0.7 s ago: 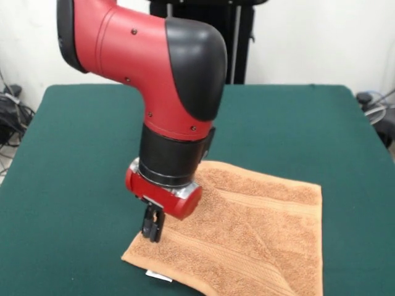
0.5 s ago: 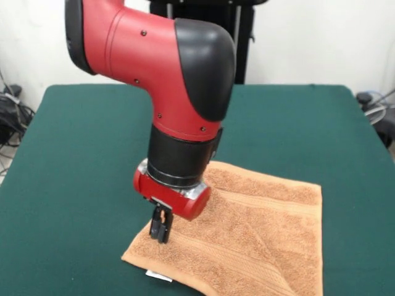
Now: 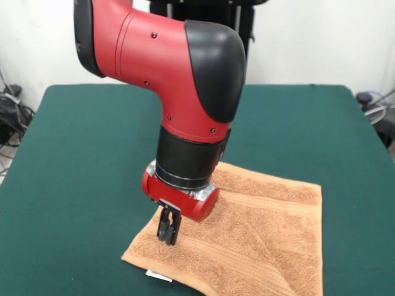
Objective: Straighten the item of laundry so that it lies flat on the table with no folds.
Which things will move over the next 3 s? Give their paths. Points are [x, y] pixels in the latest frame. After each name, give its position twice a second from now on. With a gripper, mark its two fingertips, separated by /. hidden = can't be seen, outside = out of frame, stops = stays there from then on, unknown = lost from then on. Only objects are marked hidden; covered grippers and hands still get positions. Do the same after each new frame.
orange towel: [235, 232] [235, 232] [234, 233] [230, 236] [223, 241] stops
robot gripper: [161, 240]/[170, 244] [162, 249]/[170, 253] [161, 256]/[170, 260] [148, 271]/[157, 275] [121, 291]/[131, 292] [113, 295]/[123, 295] [110, 295]/[120, 295]

